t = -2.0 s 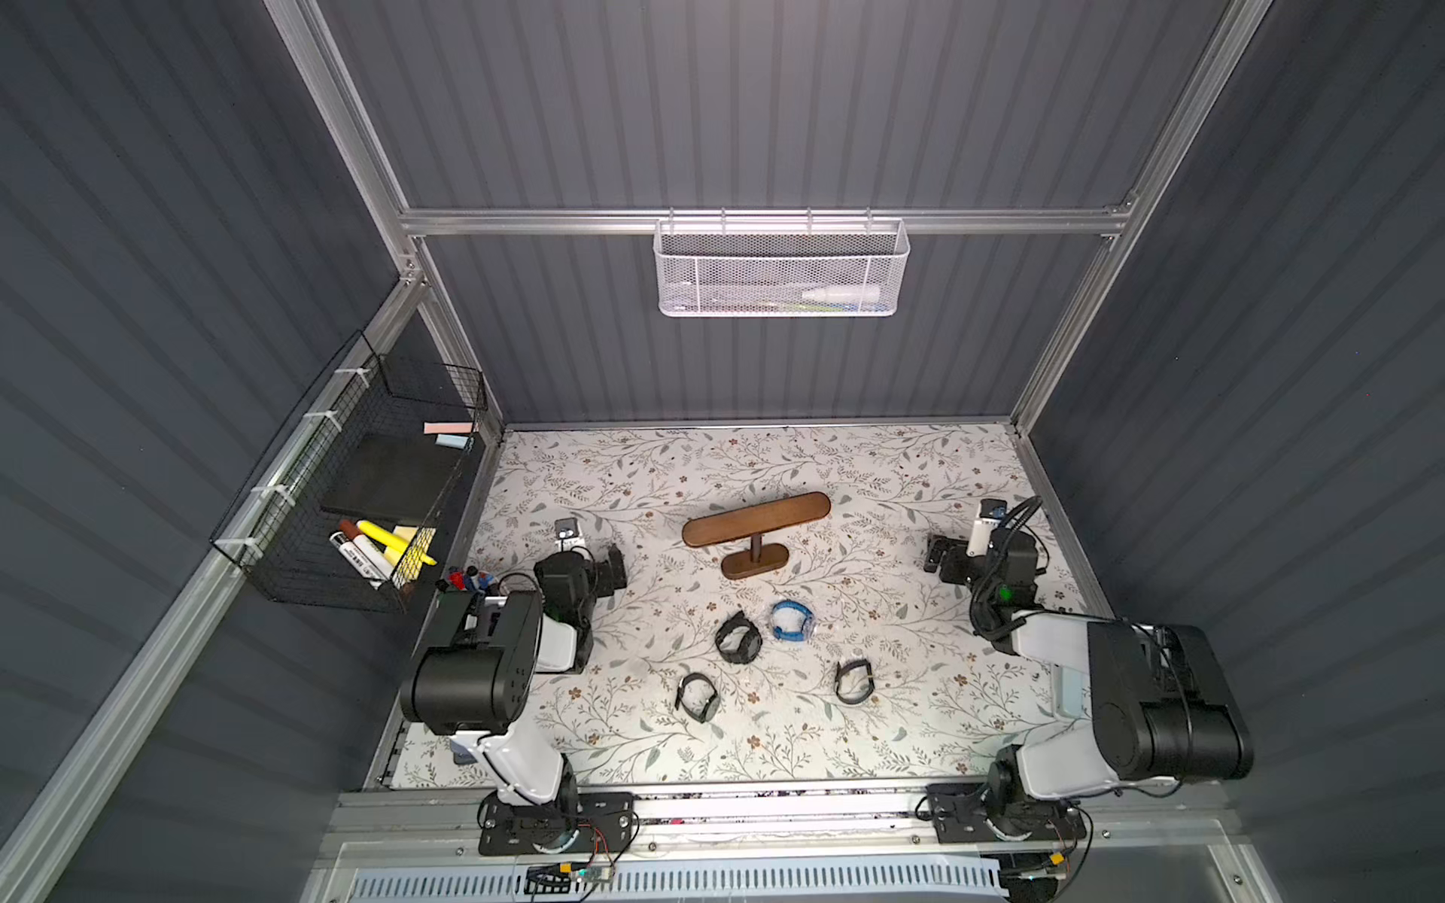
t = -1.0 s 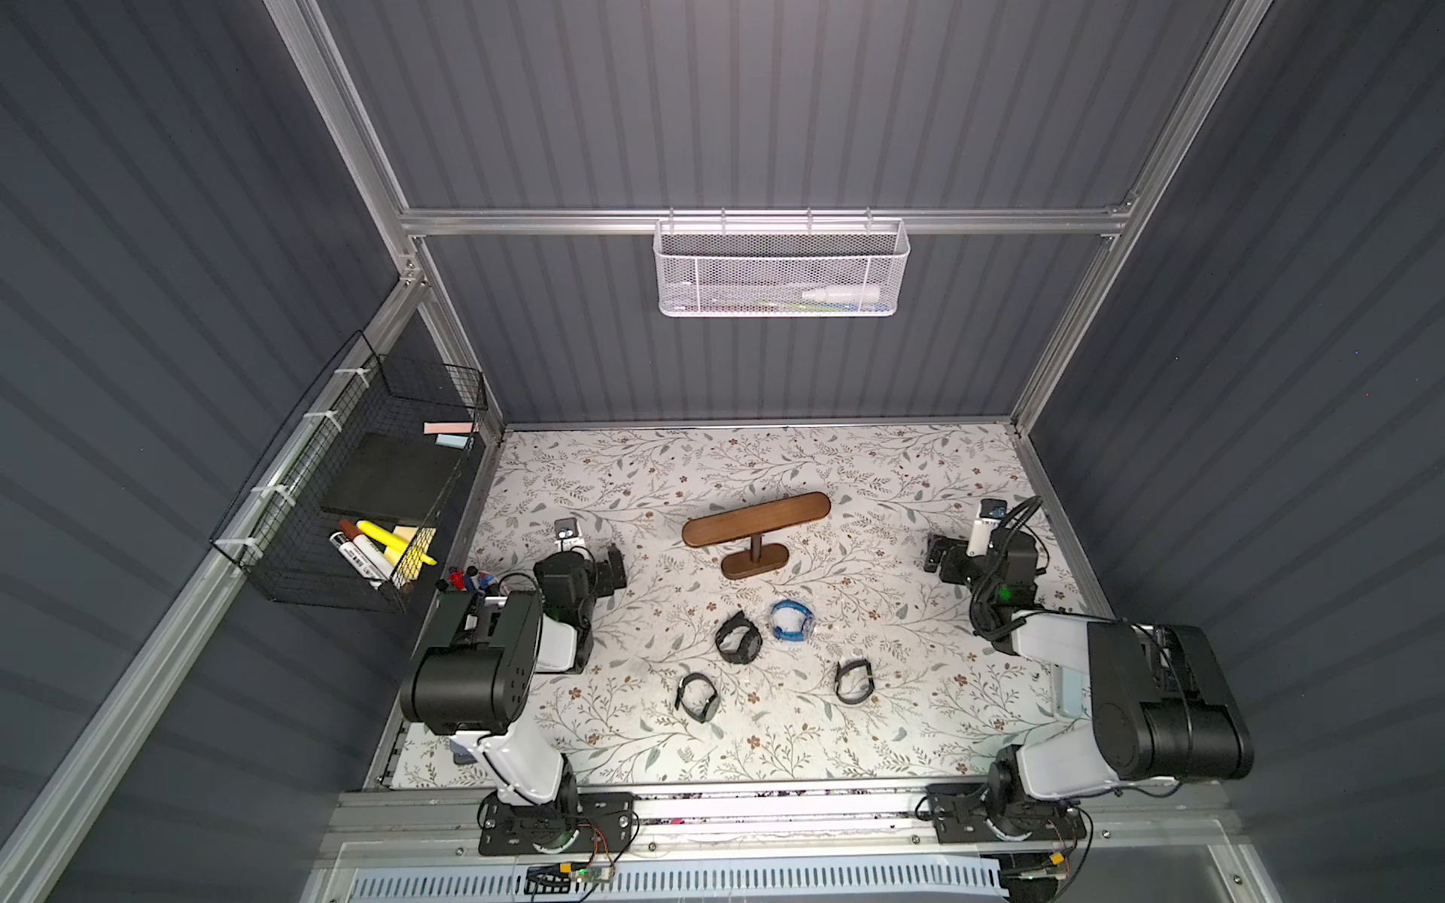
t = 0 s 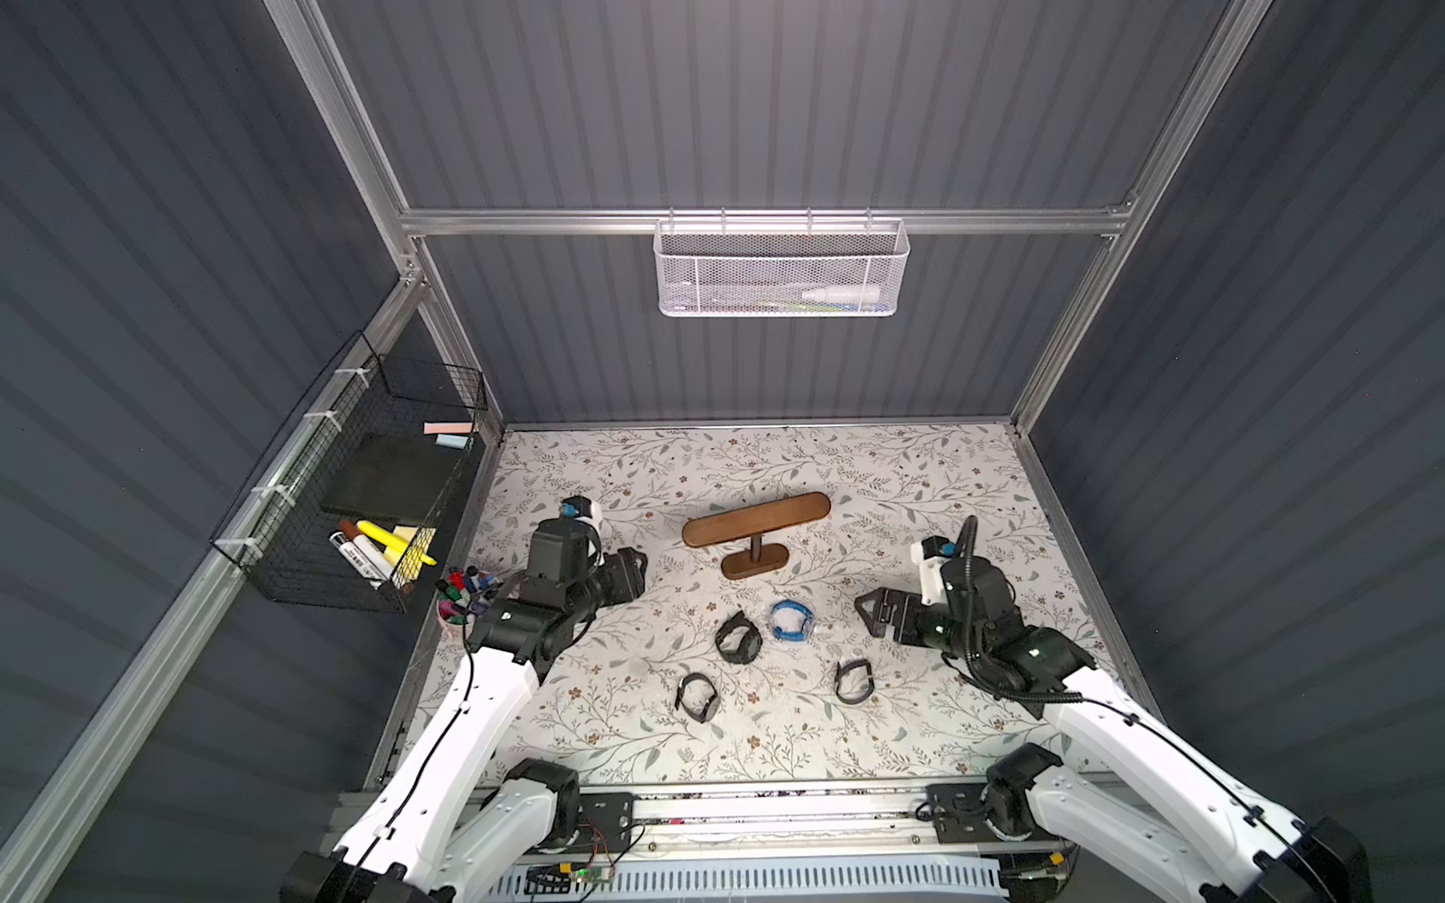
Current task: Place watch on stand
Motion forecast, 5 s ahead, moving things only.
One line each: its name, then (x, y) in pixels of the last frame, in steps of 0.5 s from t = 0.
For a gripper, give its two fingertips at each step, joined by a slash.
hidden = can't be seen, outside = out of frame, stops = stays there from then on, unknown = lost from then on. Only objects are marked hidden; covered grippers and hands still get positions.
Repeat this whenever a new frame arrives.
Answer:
chunky black watch: (738, 639) (738, 639) (738, 639) (741, 639) (755, 637) (756, 615) (742, 566) (747, 540) stops
robot's left gripper: (615, 563)/(648, 559) (712, 626)/(738, 635) (732, 625)/(752, 635) (741, 636)/(755, 643) (752, 640)/(759, 644) (758, 596)/(764, 598) (739, 559)/(744, 558) (745, 540)/(747, 537) stops
robot's right gripper: (858, 602)/(905, 610) (804, 645)/(851, 647) (806, 644)/(852, 648) (808, 642)/(855, 646) (811, 640)/(859, 644) (832, 584)/(882, 580) (805, 573)/(842, 561) (786, 572)/(815, 551) (764, 552)/(786, 532) (754, 549)/(772, 528) (742, 543)/(758, 522)

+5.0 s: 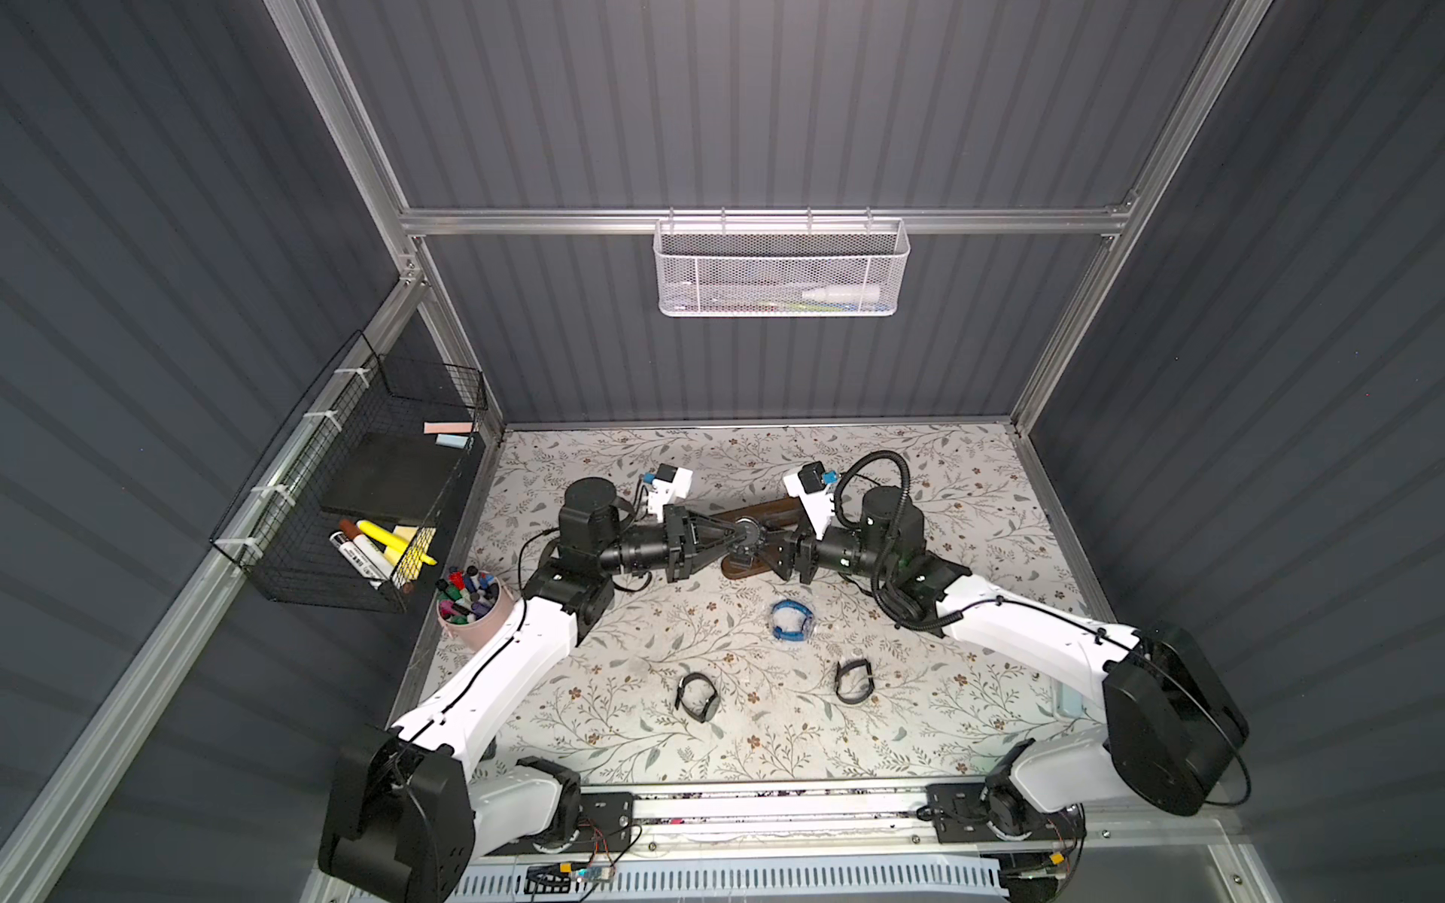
chunky black watch: (747, 540) (747, 542) (747, 544) (754, 549) (747, 578) (750, 587) (750, 587) (750, 587) (750, 587) (746, 578) (741, 562)
robot's left gripper: (743, 542)/(745, 539) (742, 545)/(744, 541) (739, 542)/(743, 536) (703, 513)/(729, 505) (700, 538)/(742, 559) (711, 565)/(753, 584) (720, 573)/(760, 591) (722, 572)/(759, 588) (726, 575)/(756, 587) (727, 574)/(756, 586) (723, 550)/(753, 561)
robot's right gripper: (742, 543)/(758, 522) (746, 534)/(749, 530) (747, 533)/(749, 531) (756, 538)/(757, 536) (750, 562)/(752, 560) (748, 570)/(749, 569) (747, 571)/(749, 569) (747, 571)/(749, 569) (747, 570)/(749, 568) (746, 569)/(755, 559) (781, 536)/(825, 515)

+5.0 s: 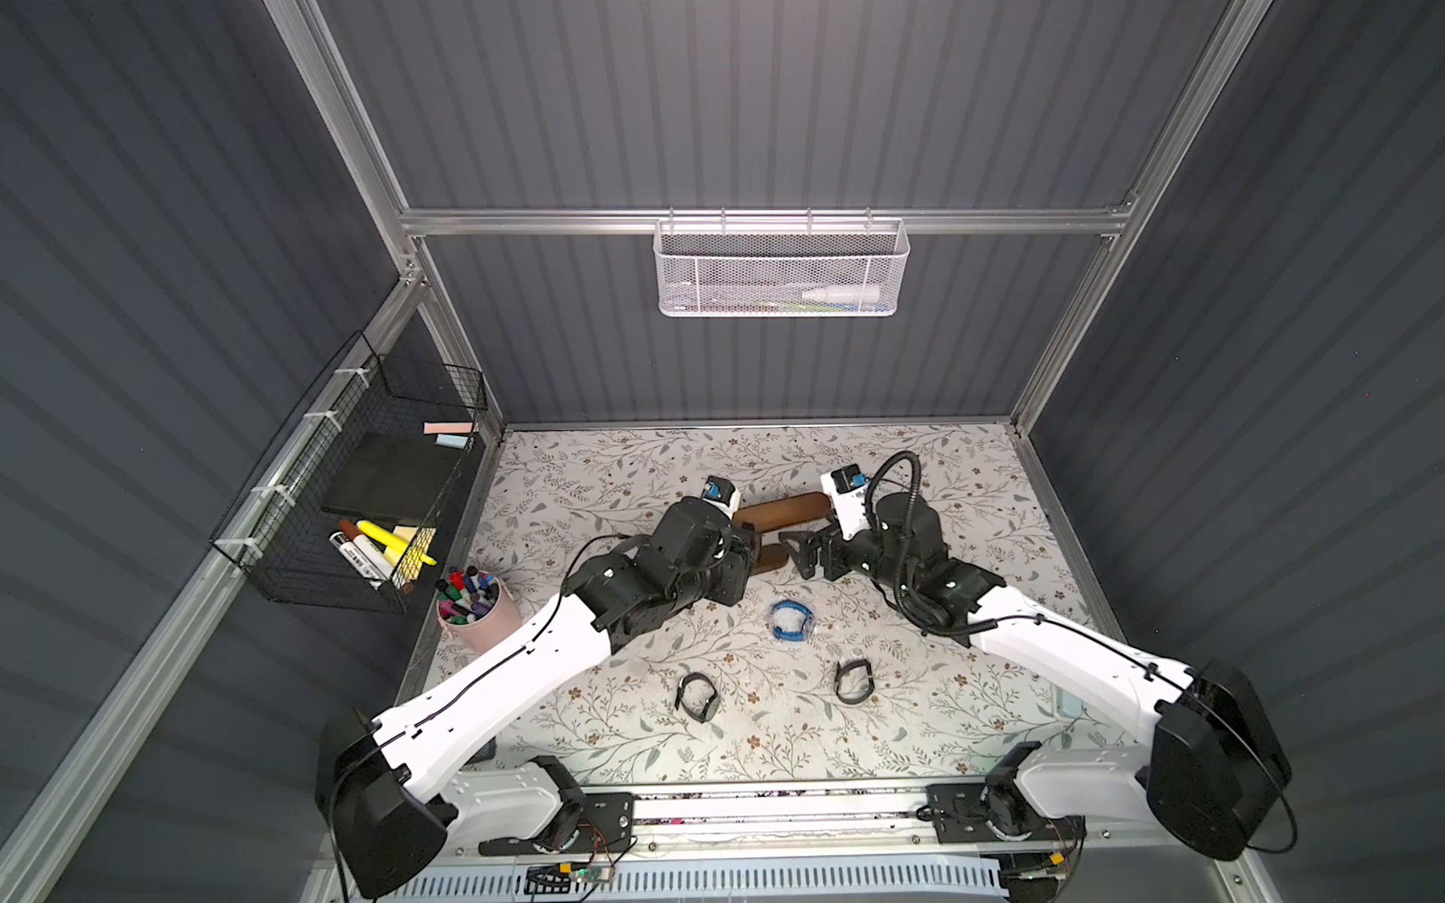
robot's left gripper: (723, 550)/(753, 561) (655, 522)/(688, 526) (642, 533)/(674, 534) (648, 531)/(679, 530) (656, 534)/(686, 532) (663, 533)/(694, 531) (674, 537)/(704, 535) (684, 534)/(714, 533) (696, 529)/(726, 529) (708, 526)/(738, 526) (719, 524)/(748, 525)
robot's right gripper: (781, 536)/(825, 515) (834, 518)/(881, 517) (826, 507)/(856, 508) (823, 507)/(847, 508) (820, 509)/(842, 510) (818, 509)/(839, 510) stops

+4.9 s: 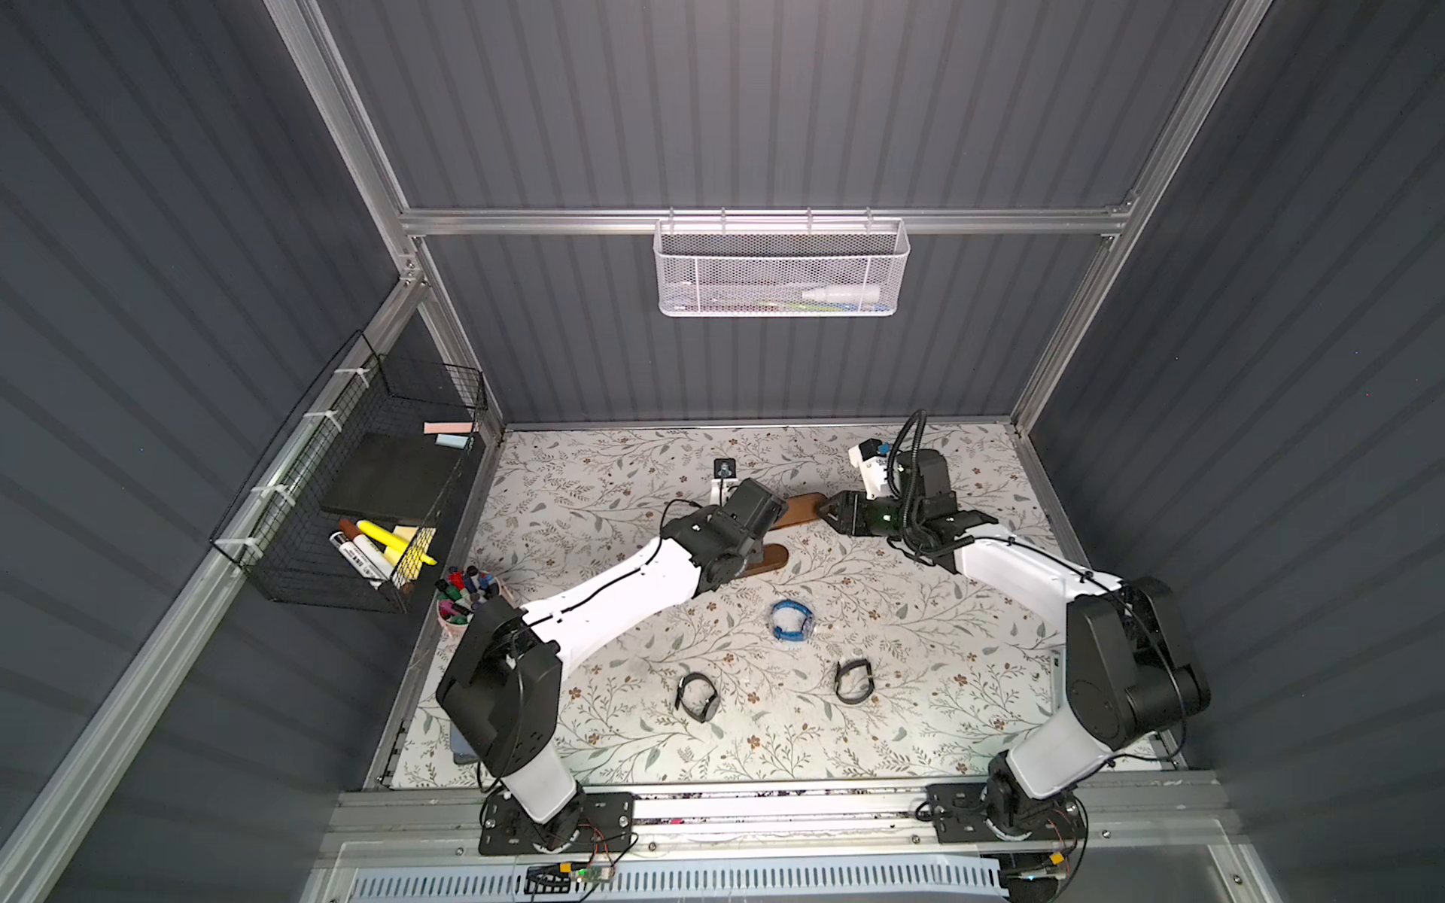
slim black watch: (698, 698) (698, 698) (698, 698) (698, 698) (698, 698) (698, 698) (698, 698) (698, 698) hidden hidden (722, 603)
robot's left gripper: (716, 526)/(746, 526) (728, 519)/(758, 519) (726, 517)/(768, 517) (722, 512)/(767, 511) (698, 517)/(742, 518) (696, 614)/(722, 618) (714, 678)/(739, 686) (705, 692)/(728, 699) (708, 697)/(726, 703) (715, 707)/(720, 708) (732, 623)/(734, 624)
robot's right gripper: (815, 509)/(829, 510) (814, 510)/(828, 510) (815, 514)/(828, 514) (814, 514)/(830, 515) (820, 505)/(857, 505) (825, 584)/(866, 584) (821, 633)/(864, 635) (822, 635)/(865, 637) (823, 637)/(866, 639) (822, 637)/(866, 638) (805, 595)/(849, 587)

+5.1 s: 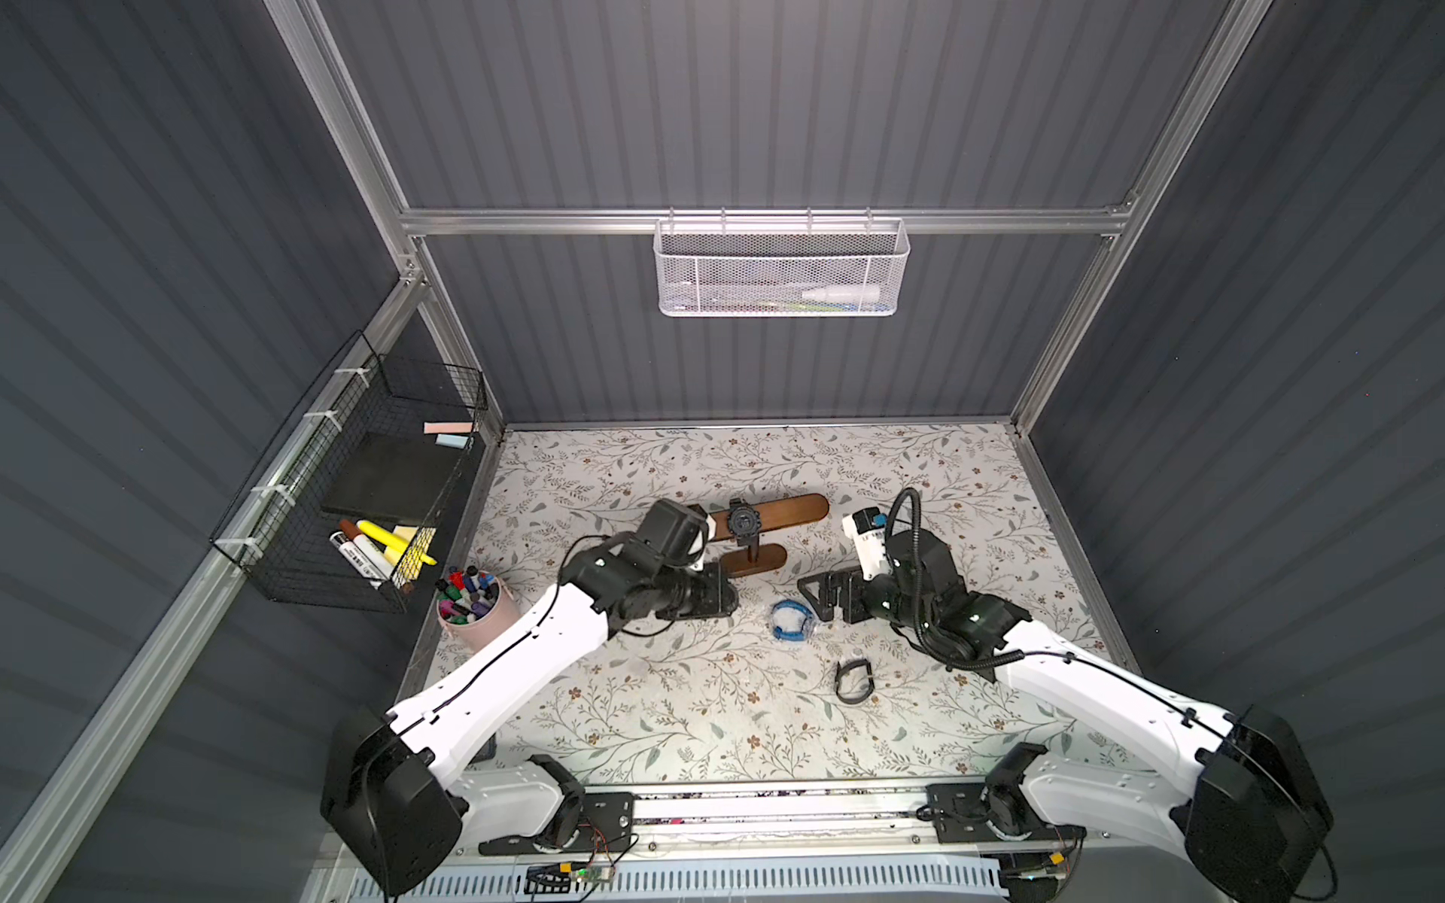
slim black watch: (722, 603) (727, 562) (734, 543) (734, 540) (734, 536) stops
robot's left gripper: (732, 597)/(734, 597) (737, 550)/(739, 550) (739, 542)/(741, 541) stops
robot's right gripper: (800, 584)/(844, 574) (772, 544)/(801, 527) (745, 538)/(757, 519) (725, 555)/(733, 535) (724, 549)/(731, 528) (724, 541)/(730, 521) (728, 527)/(728, 525) (729, 544)/(744, 503) (728, 543)/(740, 507) (729, 525)/(739, 498) (733, 489)/(734, 485)

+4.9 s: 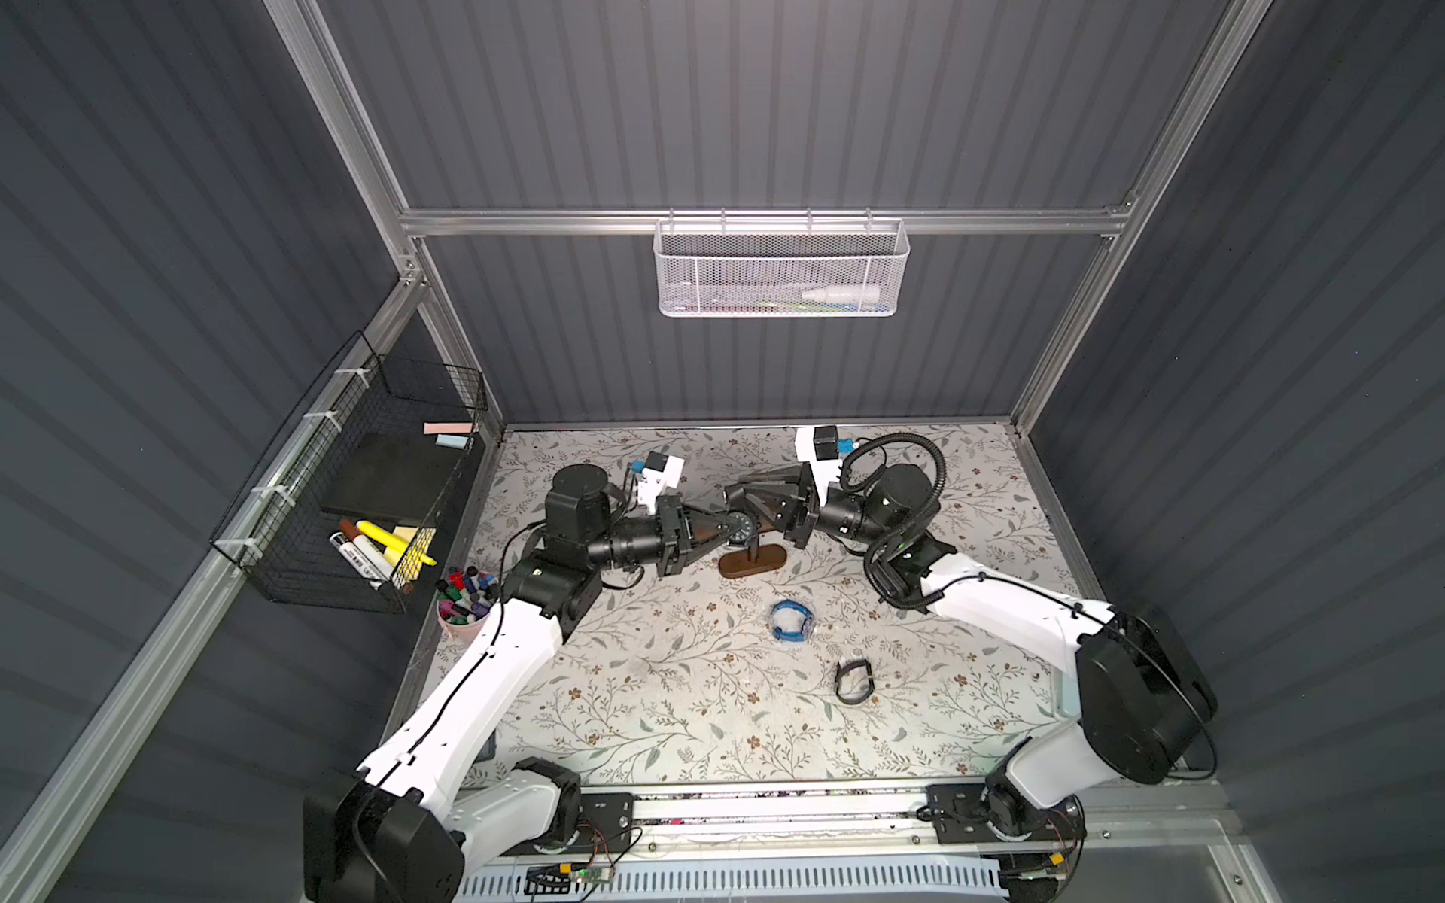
slim black watch: (736, 528) (727, 528) (727, 531) (729, 539) (715, 547) (708, 554) (707, 555) (707, 550) (707, 547) (711, 542) (720, 532)
robot's left gripper: (740, 533)/(741, 532) (735, 519)/(740, 514) (722, 518)/(738, 507) (691, 514)/(721, 510) (663, 501)/(694, 509) (698, 525)/(724, 534) (692, 523)/(708, 528) (695, 525)/(703, 527) (698, 521)/(698, 521) (700, 518)/(700, 518) (728, 517)/(728, 517)
robot's right gripper: (736, 490)/(738, 482) (730, 492)/(730, 491) (738, 488)/(738, 487) (738, 500)/(738, 499) (720, 508)/(721, 507) (709, 521)/(710, 520) (709, 521)/(710, 520) (708, 520)/(709, 519) (700, 525)/(713, 504) (730, 535)/(763, 495) (751, 531)/(781, 494)

